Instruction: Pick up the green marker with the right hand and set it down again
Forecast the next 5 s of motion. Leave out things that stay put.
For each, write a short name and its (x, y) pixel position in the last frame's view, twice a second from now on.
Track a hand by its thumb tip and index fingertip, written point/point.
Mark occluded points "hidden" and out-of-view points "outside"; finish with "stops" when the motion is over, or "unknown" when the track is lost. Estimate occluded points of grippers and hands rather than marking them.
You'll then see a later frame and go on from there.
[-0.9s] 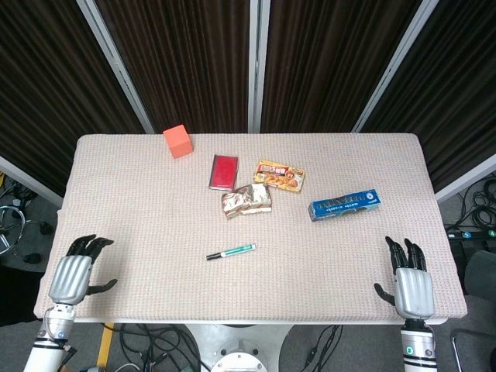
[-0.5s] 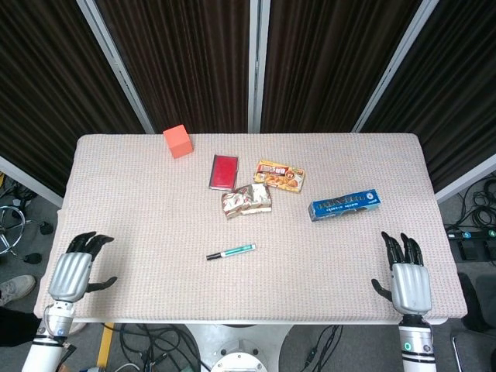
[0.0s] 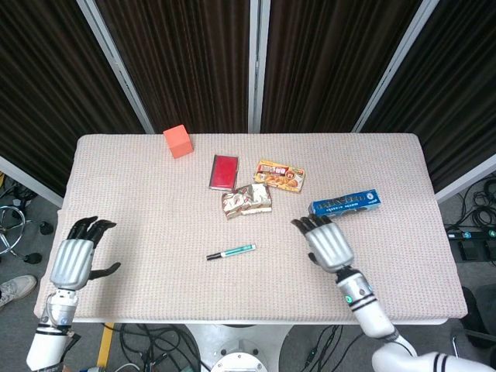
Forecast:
green marker: (233, 251) (233, 251) (233, 251) (233, 251) (233, 251) (235, 248) (241, 226) (239, 212) (228, 210) stops
black marker cap: (214, 257) (214, 257) (214, 257) (214, 257) (215, 257) (218, 256) (223, 230) (220, 214) (208, 212) stops
left robot hand: (119, 264)/(115, 225) (119, 261)/(115, 222) (119, 262)/(115, 222) (117, 263)/(114, 224) (118, 263)/(115, 225) (123, 260)/(120, 221) (146, 240)/(145, 204) (180, 231)/(180, 200) (201, 228)/(201, 202) (203, 224)/(204, 202) (203, 222)/(203, 205)
right robot hand: (310, 254)/(292, 222) (247, 248)/(237, 232) (242, 250)/(233, 236) (238, 250)/(229, 236) (237, 250)/(229, 237) (241, 247)/(233, 233) (251, 226)/(245, 210) (251, 213)/(246, 196) (239, 212)/(235, 194) stops

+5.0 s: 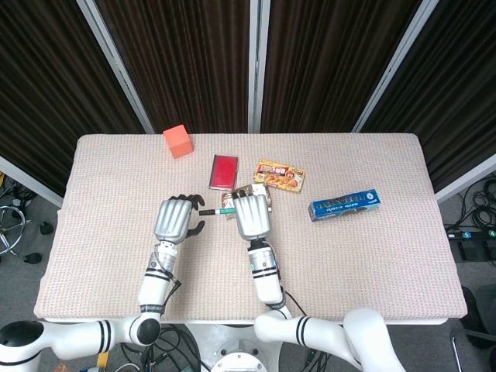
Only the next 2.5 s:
green marker: (227, 211) (225, 212) (231, 212) (258, 213) (271, 230) (274, 230)
black marker cap: (207, 212) (205, 214) (201, 214) (183, 215) (185, 227) (186, 232)
left robot hand: (203, 222)/(203, 205) (205, 219)/(205, 208) (202, 217)/(201, 211) (184, 218)/(182, 211) (186, 231)/(184, 221) (191, 236)/(188, 214)
right robot hand: (238, 212)/(233, 195) (236, 213)/(231, 195) (242, 214)/(236, 197) (266, 218)/(261, 204) (280, 233)/(275, 218) (284, 231)/(277, 209)

